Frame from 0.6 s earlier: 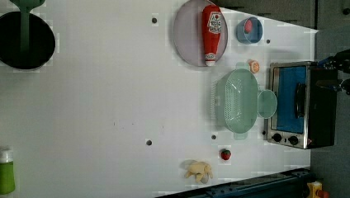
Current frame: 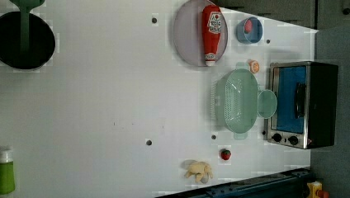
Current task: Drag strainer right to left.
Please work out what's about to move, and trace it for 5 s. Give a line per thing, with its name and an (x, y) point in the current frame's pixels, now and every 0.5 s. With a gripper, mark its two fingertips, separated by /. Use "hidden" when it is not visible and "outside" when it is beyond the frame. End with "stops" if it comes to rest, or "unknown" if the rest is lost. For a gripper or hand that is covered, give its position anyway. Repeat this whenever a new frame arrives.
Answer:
green oval strainer: (237, 101) (237, 101) (237, 101) (235, 103) (230, 106) (221, 104) (201, 101) (185, 100) (176, 103) (159, 104) (147, 105)
black robot gripper: outside outside outside (223, 99)/(226, 123) (217, 100)/(220, 125) (206, 98)/(208, 123) (181, 95)/(184, 121) (161, 93)/(164, 119) (155, 93)/(154, 120) (136, 95)/(135, 123) (135, 97)/(140, 125)

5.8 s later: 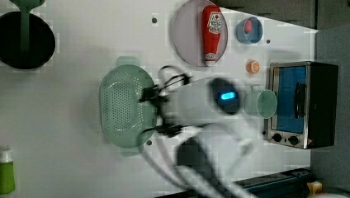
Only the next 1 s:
black robot gripper: (139, 101)/(153, 129) (282, 64)/(295, 96) outside

